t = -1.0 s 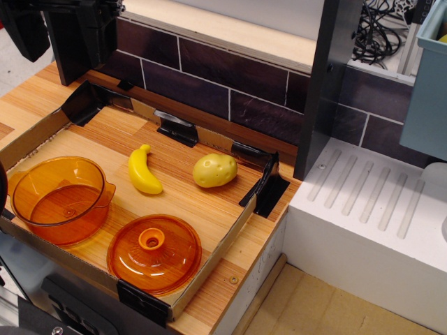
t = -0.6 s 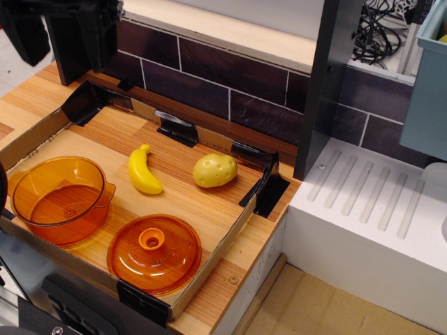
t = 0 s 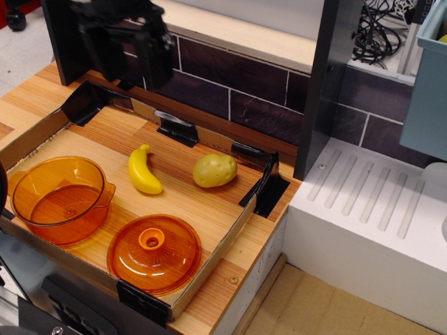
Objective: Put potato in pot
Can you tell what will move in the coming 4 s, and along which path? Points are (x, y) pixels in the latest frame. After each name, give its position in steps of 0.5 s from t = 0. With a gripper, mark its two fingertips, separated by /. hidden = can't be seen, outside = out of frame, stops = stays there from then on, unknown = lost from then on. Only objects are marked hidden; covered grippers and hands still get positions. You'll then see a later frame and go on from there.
yellow toy potato: (215, 171) (215, 171) (215, 171) (212, 169) (191, 121) (72, 133) (41, 163) (74, 185) (81, 188)
black robot gripper: (114, 78)/(158, 87) (170, 116)/(205, 132) (193, 149)/(226, 170) (195, 166)/(224, 182) (175, 123)/(206, 137) (59, 133)/(95, 150) (23, 148)/(58, 167) (40, 138)/(78, 154) (71, 65)/(113, 71)

